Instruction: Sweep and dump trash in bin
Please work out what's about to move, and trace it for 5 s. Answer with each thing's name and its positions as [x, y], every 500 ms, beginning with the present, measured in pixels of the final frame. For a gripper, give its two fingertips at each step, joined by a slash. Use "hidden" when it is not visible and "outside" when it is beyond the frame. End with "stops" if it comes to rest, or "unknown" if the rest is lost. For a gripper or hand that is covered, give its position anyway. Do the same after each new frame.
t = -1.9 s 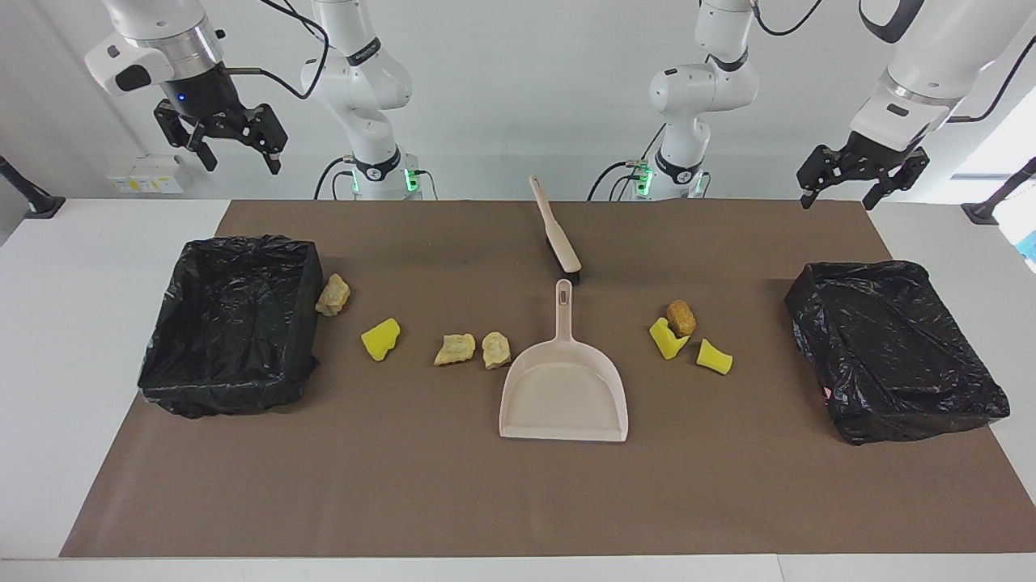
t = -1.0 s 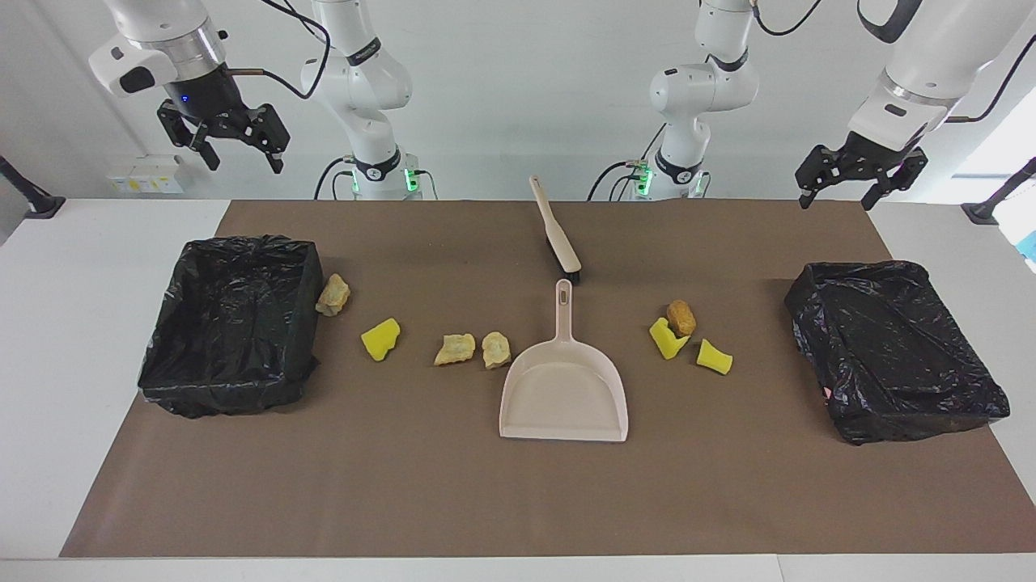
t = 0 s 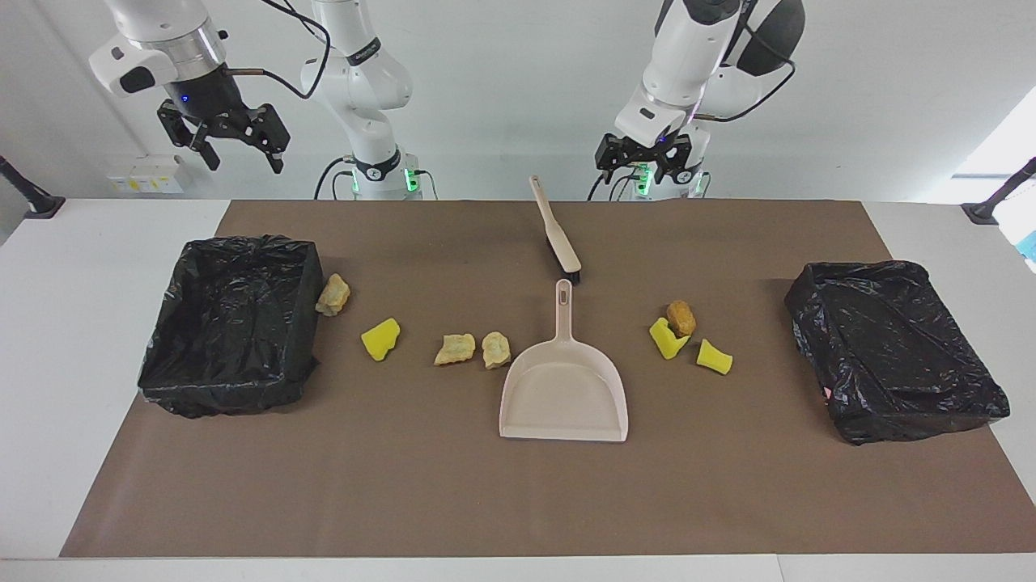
beige hand brush: [559, 236] [559, 236] [559, 236] [559, 236] [559, 237] [593, 244] [691, 267] [768, 313] [752, 335] [744, 335] [723, 324]
yellow sponge piece: [714, 357] [714, 357] [714, 357] [714, 357] [714, 357] [714, 357] [714, 357] [714, 357] [714, 357] [712, 356] [685, 347]
robot's left gripper: [612, 180]/[659, 180] [551, 197]/[592, 192] [526, 209]/[562, 202] [526, 206]/[560, 199] [540, 211]/[550, 209] [569, 207]/[579, 205] [670, 219]/[683, 218] [767, 270]/[780, 272] [752, 294]/[765, 296] [735, 284]/[747, 287] [721, 277]/[733, 278]
robot's right gripper: [217, 167]/[276, 170] [217, 167]/[276, 170] [217, 167]/[276, 170] [217, 167]/[276, 170] [215, 165]/[273, 169] [232, 183]/[289, 186] [329, 248]/[384, 251] [456, 289]/[506, 293] [513, 303]/[559, 307] [532, 314]/[573, 316] [536, 317]/[569, 316]

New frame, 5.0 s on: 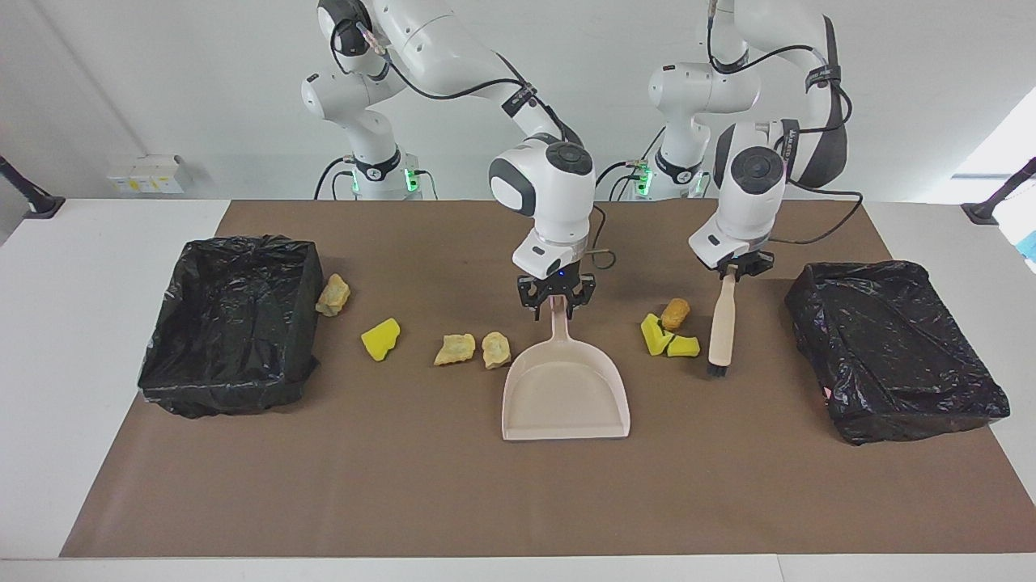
beige hand brush: [722, 323] [754, 322] [746, 323] [743, 323] [741, 322] [719, 322] [691, 319] [620, 306] [623, 296] [661, 265] [637, 258]
pale pink dustpan: [565, 382] [566, 381] [570, 374] [551, 359] [535, 329] [537, 324] [542, 325] [548, 326] [547, 323] [541, 313] [544, 304]
yellow and green sponge piece: [656, 335] [656, 335] [656, 335] [656, 335] [656, 335] [656, 335] [645, 333] [548, 315] [542, 310] [534, 300] [536, 293]
yellow sponge piece: [683, 346] [683, 346] [683, 346] [683, 346] [683, 346] [683, 346] [671, 344] [587, 328] [577, 323] [570, 312] [571, 302]
brown oval bread roll: [675, 314] [675, 314] [675, 314] [675, 314] [675, 314] [675, 314] [664, 311] [607, 290] [613, 280] stops
robot's left gripper: [723, 277]/[735, 279] [747, 273]/[760, 274] [730, 275]/[743, 275] [719, 279]/[731, 277] [715, 280]/[726, 279] [693, 283]/[704, 282] [636, 277]/[647, 276] [595, 266]/[606, 266] [604, 261]/[614, 260] [632, 226]/[641, 222] [607, 226]/[616, 223]
robot's right gripper: [536, 317]/[569, 316] [544, 319]/[561, 317] [544, 315]/[558, 312] [490, 284]/[502, 277] [467, 290]/[473, 278] [481, 301]/[484, 289] [484, 306]/[487, 293] [489, 310]/[491, 298] [489, 311]/[490, 299] [484, 307]/[483, 294] [487, 299]/[486, 287]

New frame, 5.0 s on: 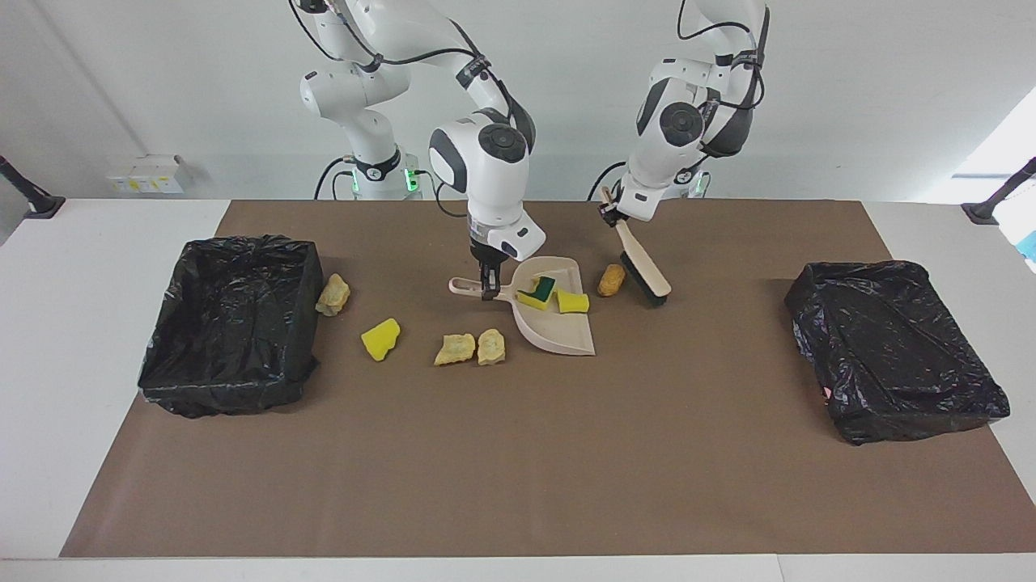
beige hand brush: [641, 257] [604, 268] [577, 275] [598, 280] [626, 281] [647, 274] [605, 258] [545, 251] [541, 249] stops
pale pink dustpan: [544, 304] [544, 304] [544, 304] [539, 308] [534, 309] [460, 304] [342, 299] [236, 289] [182, 282] [170, 271] [144, 262]
yellow and green sponge piece: [536, 293] [534, 293] [526, 297] [526, 300] [523, 300] [450, 290] [337, 284] [234, 271] [187, 268] stops
yellow sponge piece: [571, 302] [568, 304] [546, 317] [543, 322] [540, 325] [463, 319] [343, 315] [234, 304] [185, 301] [199, 298] [199, 297]
brown oval bread roll: [610, 280] [588, 287] [552, 297] [555, 303] [555, 305] [484, 299] [369, 295] [264, 289] [217, 292] [257, 280] [279, 269]
robot's left gripper: [611, 225]/[620, 221] [578, 234]/[587, 231] [564, 237]/[575, 238] [585, 239]/[596, 239] [618, 236]/[629, 235] [645, 227]/[657, 226] [594, 215]/[606, 214] [533, 217]/[544, 217] [528, 215]/[538, 215] [530, 217]/[540, 216] [523, 217]/[548, 216]
robot's right gripper: [487, 299]/[486, 287] [487, 300]/[486, 288] [487, 300]/[486, 288] [483, 302]/[482, 290] [468, 304]/[469, 291] [396, 291]/[400, 277] [262, 283]/[270, 268] [151, 265]/[161, 251] [81, 248]/[90, 233] [86, 245]/[91, 229] [67, 235]/[70, 218]

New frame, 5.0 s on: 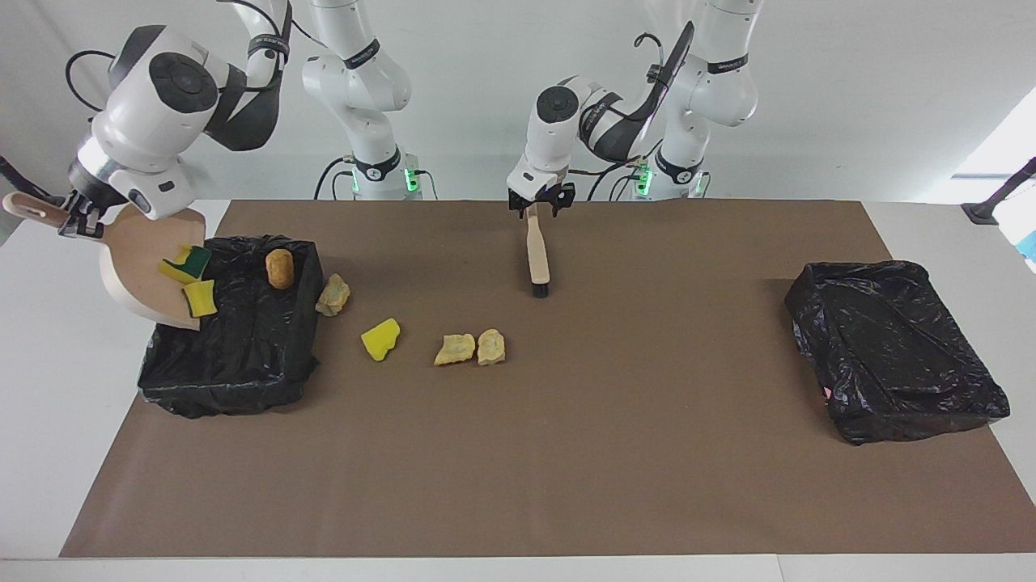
pale pink dustpan: [142, 262] [147, 251] [171, 251] [271, 286] [355, 329] [442, 361] [527, 380] [550, 409] stops
yellow and green sponge piece: [185, 264] [215, 289] [204, 289] stops
robot's left gripper: [522, 217]/[549, 215] [545, 242]/[584, 237] [624, 274]/[665, 271] [711, 254]/[757, 259] [750, 219]/[803, 225] [768, 216]/[823, 223] [766, 219]/[821, 226] [766, 219]/[820, 226] [766, 219]/[820, 226] [762, 243]/[818, 249] [672, 299]/[725, 303]
robot's right gripper: [67, 234]/[69, 217] [71, 219]/[72, 201] [120, 224]/[126, 209] [216, 236]/[231, 225] [312, 257]/[331, 252] [425, 285]/[442, 284] [524, 310]/[540, 311] [540, 340]/[558, 341] [522, 308]/[571, 310] [491, 248]/[537, 249] [496, 214]/[538, 212]

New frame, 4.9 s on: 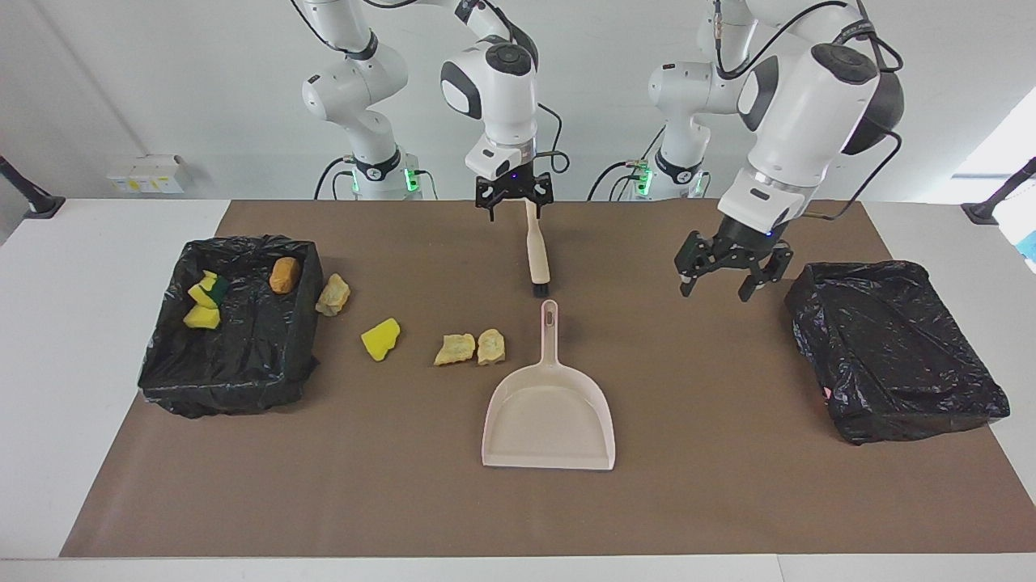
beige hand brush: [536, 247] [536, 247] [536, 247] [534, 247] [525, 246] [477, 254] [386, 270] [337, 268] [370, 273] [407, 268] [375, 268]
pale pink dustpan: [549, 409] [549, 409] [549, 409] [549, 409] [549, 409] [549, 409] [554, 399] [597, 375] [621, 343] [615, 336] [612, 338]
robot's left gripper: [682, 295]/[736, 299] [576, 336]/[627, 342] [534, 335]/[580, 340] [529, 338]/[572, 340] [533, 333]/[577, 335] [540, 335]/[565, 337] [557, 330]/[572, 333] [641, 300]/[656, 308] [687, 294]/[696, 306] [681, 299]/[688, 311] [679, 300]/[686, 312]
robot's right gripper: [495, 218]/[537, 215] [511, 208]/[550, 206] [517, 215]/[546, 213] [525, 218]/[535, 218] [506, 212]/[516, 213] [431, 226]/[443, 228] [356, 242]/[368, 245] [343, 228]/[355, 231] [368, 235]/[378, 237] [416, 228]/[427, 228] [351, 222]/[363, 225]

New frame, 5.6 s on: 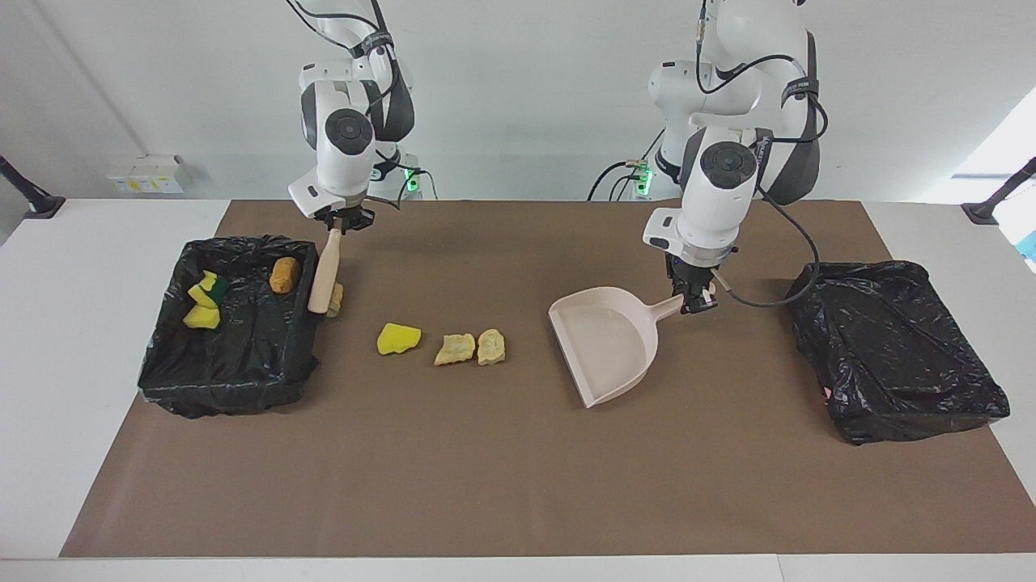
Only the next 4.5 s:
beige hand brush: [327, 270] [369, 280] [396, 278] [365, 291] [357, 280] [378, 288] [421, 310] [468, 314] [461, 324] [441, 342]
pale pink dustpan: [610, 341] [609, 341] [597, 334] [585, 329] [580, 328] stops
small croissant piece: [332, 299] [345, 295] [372, 299] [382, 301] [381, 301] [390, 304] [436, 326] [487, 333] [506, 336] [505, 336]
yellow sponge piece: [398, 338] [400, 339] [419, 352] [426, 356] [426, 356] [426, 356] [434, 363] [481, 375] [497, 379] [494, 378]
pale bread wedge: [455, 349] [455, 349] [456, 353] [456, 354] [456, 354] [456, 354] [461, 357] [510, 367] [530, 372] [529, 372]
pale rounded bread chunk: [490, 346] [490, 346] [490, 346] [490, 346] [490, 346] [490, 346] [490, 346] [521, 344] [533, 343] [533, 343]
robot's left gripper: [678, 300]/[686, 312] [678, 300]/[686, 312] [670, 299]/[677, 311] [649, 294]/[655, 306] [644, 293]/[650, 305] [640, 293]/[646, 305] stops
robot's right gripper: [332, 229]/[344, 231] [378, 243]/[389, 244] [425, 232]/[437, 232] [373, 244]/[385, 246] [365, 238]/[375, 240] [396, 251]/[406, 252] [444, 279]/[456, 281] [477, 281]/[489, 281] [450, 277]/[463, 276] [441, 311]/[453, 309]

